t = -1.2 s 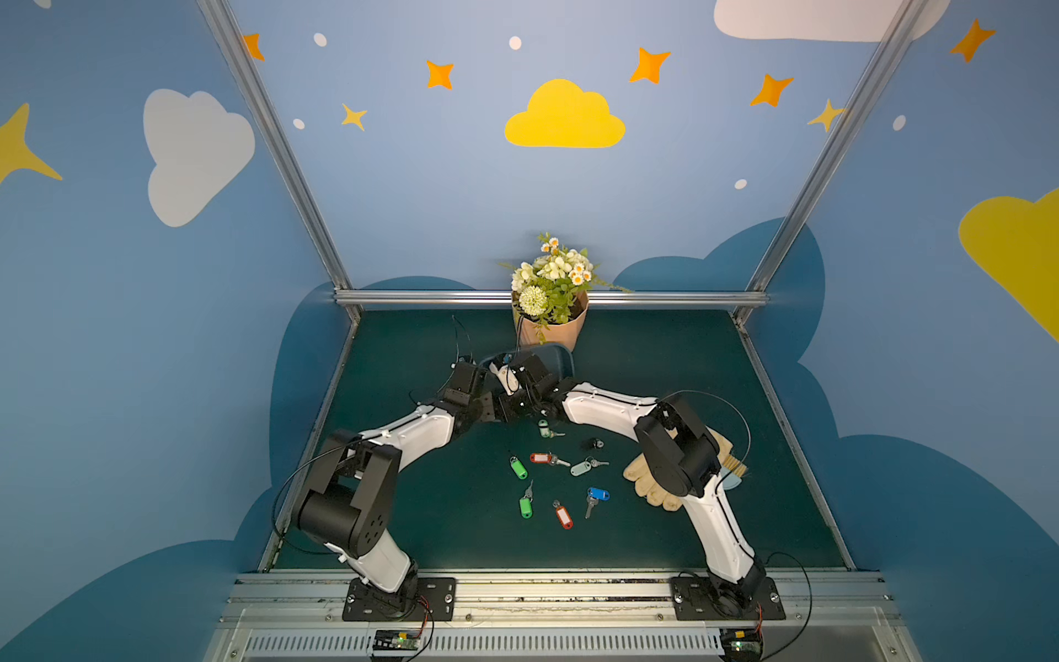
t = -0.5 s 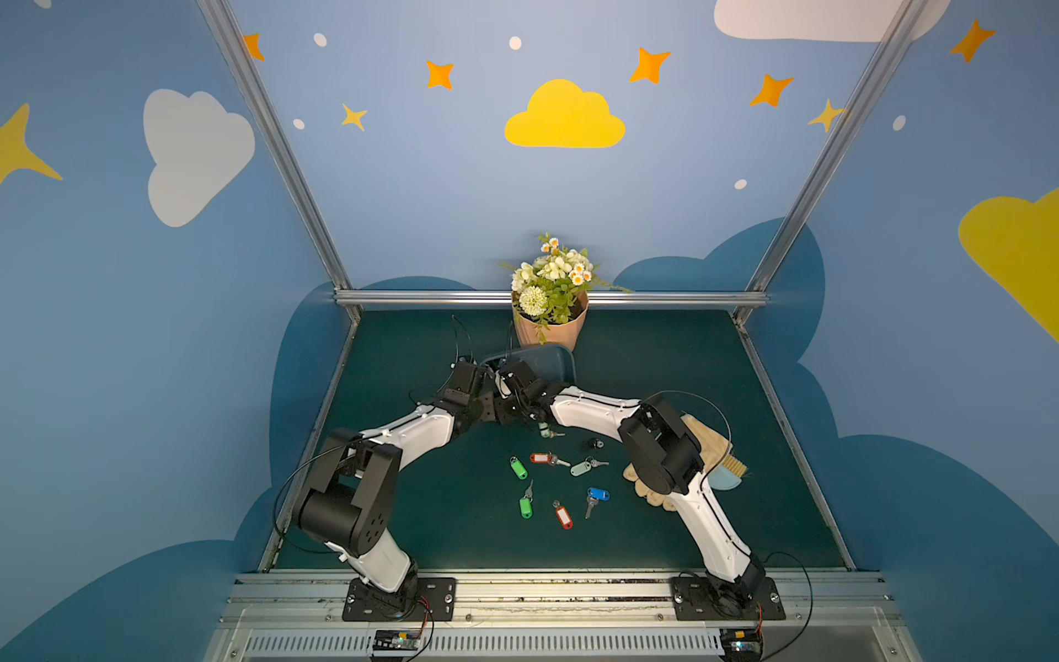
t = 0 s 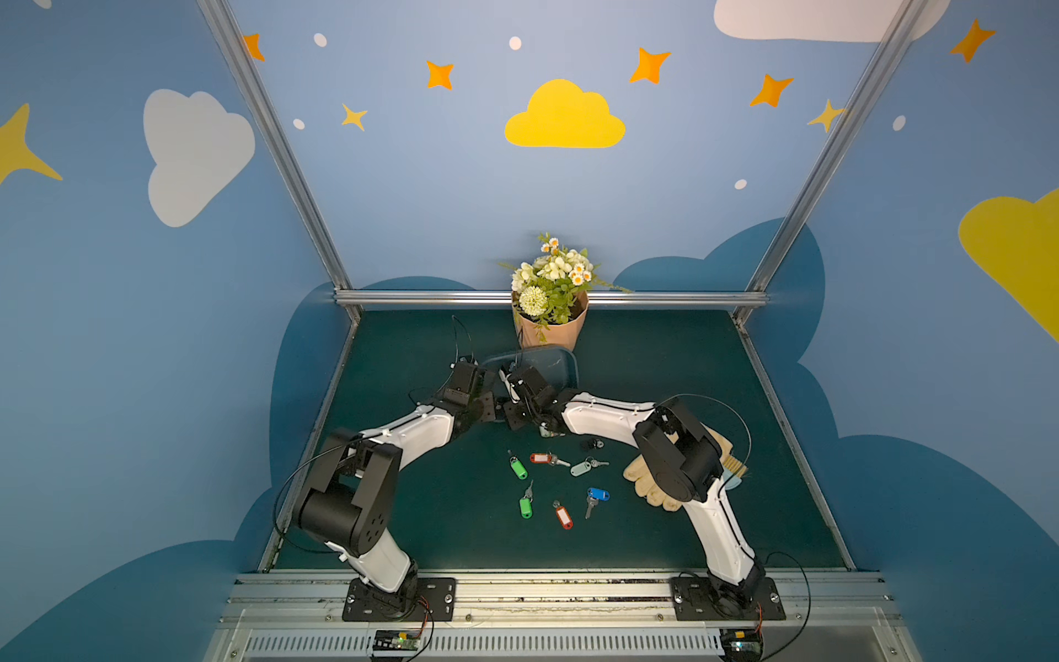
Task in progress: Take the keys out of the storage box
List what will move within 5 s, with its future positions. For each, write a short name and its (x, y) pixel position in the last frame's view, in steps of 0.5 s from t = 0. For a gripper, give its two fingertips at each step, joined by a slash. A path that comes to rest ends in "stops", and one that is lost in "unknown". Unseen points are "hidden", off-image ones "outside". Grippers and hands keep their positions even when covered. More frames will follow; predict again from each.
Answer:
blue translucent storage box: (528, 379) (528, 379) (528, 379) (528, 379) (528, 379) (525, 380) (505, 387) (488, 385) (478, 376) (472, 380) (470, 382)
left gripper: (496, 410)/(500, 404) (495, 410)/(498, 404) (495, 410)/(498, 404) (494, 410)/(498, 404) (493, 410)/(497, 404) (490, 408)/(494, 402) (469, 414)/(472, 407) (453, 413)/(456, 407) (444, 407)/(447, 400) (440, 408)/(442, 400) (434, 414)/(430, 402)
right gripper: (508, 415)/(505, 405) (501, 412)/(500, 402) (501, 413)/(500, 405) (503, 414)/(503, 409) (511, 418)/(511, 413) (518, 429)/(517, 424) (517, 448)/(515, 443) (516, 449)/(515, 444) (519, 440)/(517, 435) (525, 437)/(523, 428) (571, 434)/(570, 420)

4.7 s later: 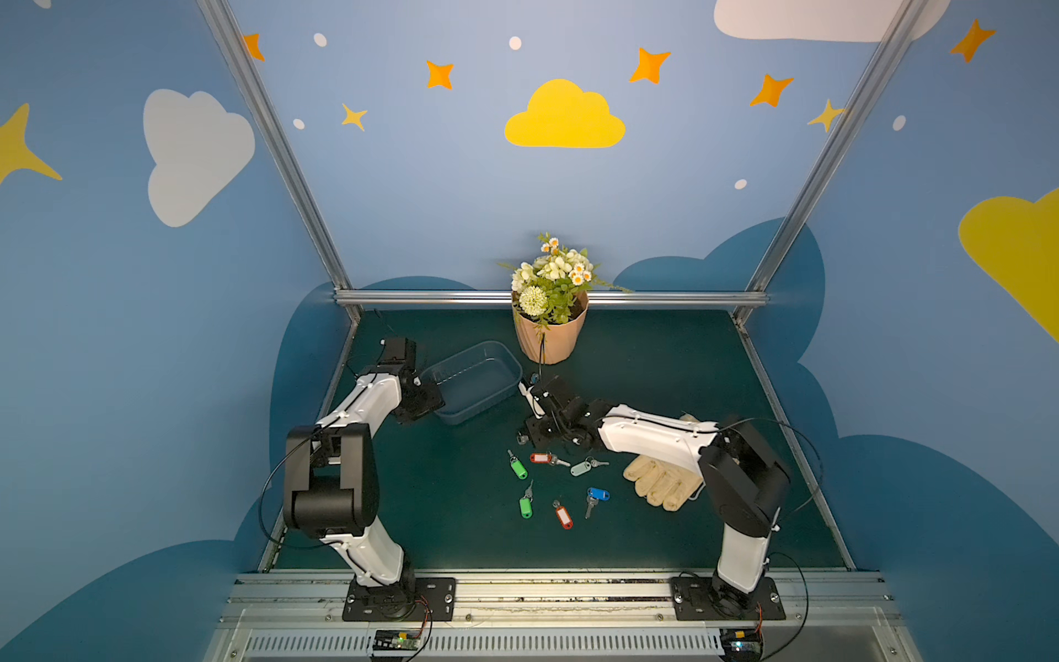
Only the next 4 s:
left gripper: (439, 409)/(440, 401) (430, 417)/(424, 402) (439, 467)/(435, 452) (435, 439)/(435, 425) (435, 434)/(435, 420) (447, 435)/(447, 421) (454, 434)/(454, 419) stops
right gripper: (528, 437)/(526, 425) (599, 432)/(599, 417) (665, 439)/(667, 425) (678, 427)/(680, 414) (669, 427)/(671, 414) stops

